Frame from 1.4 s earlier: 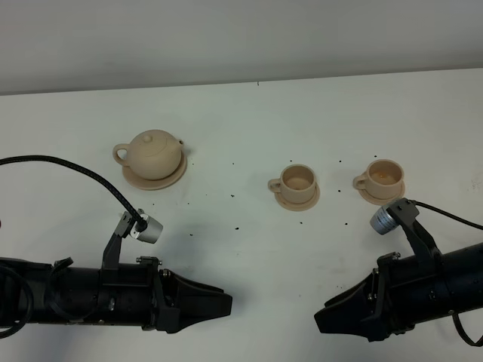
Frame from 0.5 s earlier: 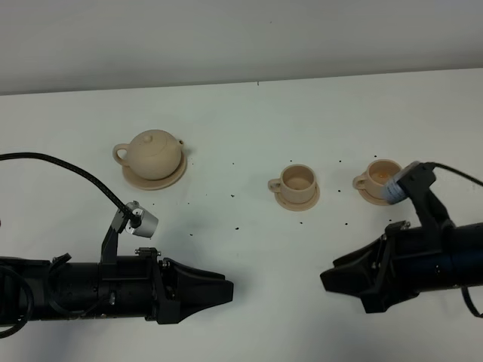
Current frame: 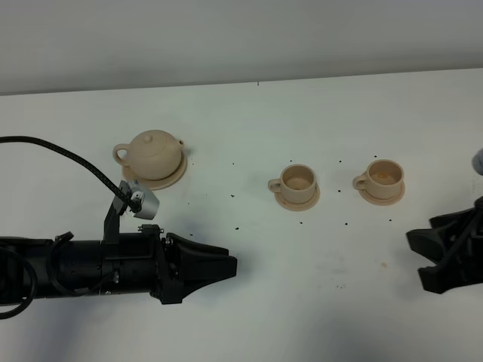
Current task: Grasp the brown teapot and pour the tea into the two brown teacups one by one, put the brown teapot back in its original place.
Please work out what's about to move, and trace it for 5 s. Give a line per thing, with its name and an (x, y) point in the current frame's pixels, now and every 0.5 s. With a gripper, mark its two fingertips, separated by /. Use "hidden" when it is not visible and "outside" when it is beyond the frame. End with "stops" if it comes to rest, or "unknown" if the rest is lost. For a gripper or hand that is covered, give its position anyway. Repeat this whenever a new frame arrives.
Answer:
left gripper: (236, 267)/(229, 255) (238, 250)/(230, 238) (240, 233)/(231, 221) (241, 216)/(232, 205) (240, 193)/(231, 182) (234, 145)/(223, 136) (217, 118)/(210, 113) (175, 66)/(167, 72) (164, 111)/(161, 108) (194, 170)/(188, 165) (121, 176)/(137, 164)

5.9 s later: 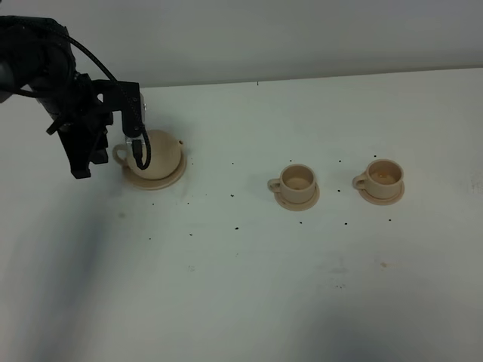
brown teapot: (152, 155) (152, 155) (152, 155) (154, 156) (158, 158) stops
left gripper: (82, 175)/(100, 161) (91, 175)/(109, 159) (100, 176)/(117, 157) (106, 179)/(122, 163) (110, 184)/(126, 173) (114, 189)/(130, 183) (121, 187)/(132, 181) (128, 184)/(134, 179) (131, 182)/(137, 177) (132, 180)/(139, 174) (133, 178)/(142, 172)

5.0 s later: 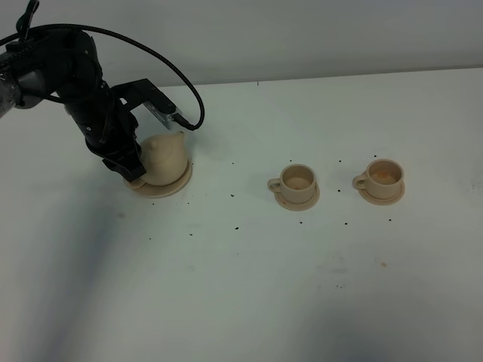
brown teapot: (160, 161) (160, 161) (160, 161) (160, 160) (161, 160) (164, 158) (167, 157) (168, 154) (168, 151) (185, 133) (229, 120)
left gripper: (133, 178)/(142, 172) (134, 177)/(143, 171) (135, 176)/(144, 170) (136, 176)/(144, 170) (136, 176)/(144, 170) (139, 174)/(146, 169) (143, 173)/(149, 167) (142, 170)/(149, 164) (141, 166)/(147, 161) (149, 153)/(160, 144) (183, 147)/(199, 129)

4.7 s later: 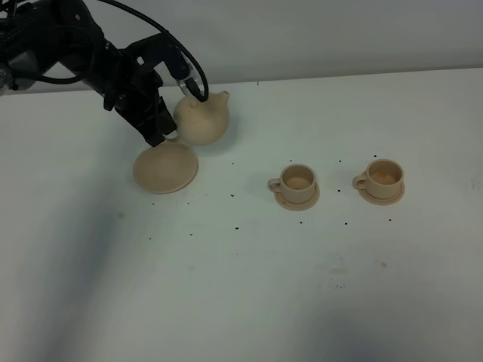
brown teapot: (199, 119) (252, 120) (295, 121) (331, 122) (349, 125) (350, 127) (350, 131) (351, 131) (352, 131) (355, 130) (358, 129)
left gripper: (155, 143)/(172, 130) (205, 151)/(221, 129) (245, 158)/(262, 129) (279, 163)/(298, 129) (298, 165)/(317, 130) (298, 166)/(319, 128) (293, 166)/(317, 129) (290, 163)/(319, 126) (286, 160)/(320, 123) (286, 158)/(323, 119) (287, 156)/(328, 115)

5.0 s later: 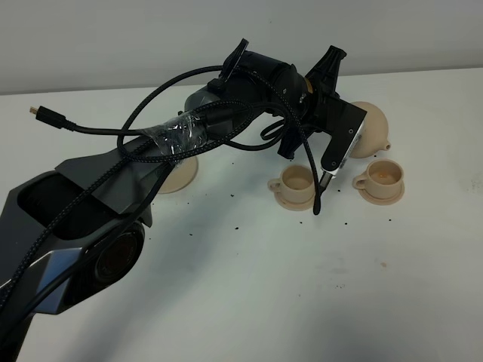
brown teapot: (358, 129) (359, 128) (358, 121) (361, 122) (365, 129) (367, 128) (367, 128) (369, 124) (372, 124) stops
left gripper: (287, 155)/(328, 115) (285, 152)/(330, 111) (284, 143)/(331, 101) (285, 141)/(336, 99) (287, 144)/(341, 104) (288, 142)/(345, 103) (287, 139)/(346, 101) (288, 137)/(348, 98) (291, 136)/(352, 97) stops

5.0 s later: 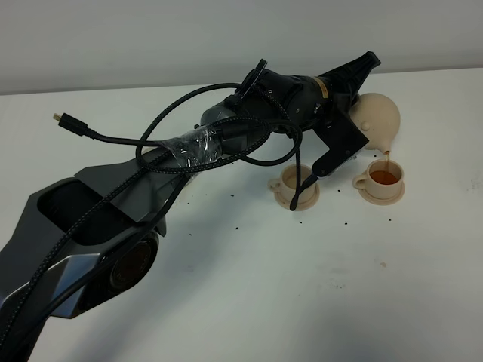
brown teapot: (374, 122) (372, 120) (372, 120) (374, 120) (375, 120) (377, 121) (377, 121) (377, 121) (377, 120) (378, 116) (380, 111)
left gripper: (292, 134)/(353, 96) (291, 133)/(352, 94) (292, 132)/(353, 94) (293, 132)/(354, 94) (294, 132)/(355, 94) (295, 132)/(356, 94) (295, 132)/(356, 94) (295, 132)/(356, 94) (296, 133)/(356, 94) (299, 137)/(354, 92) (303, 141)/(352, 91)

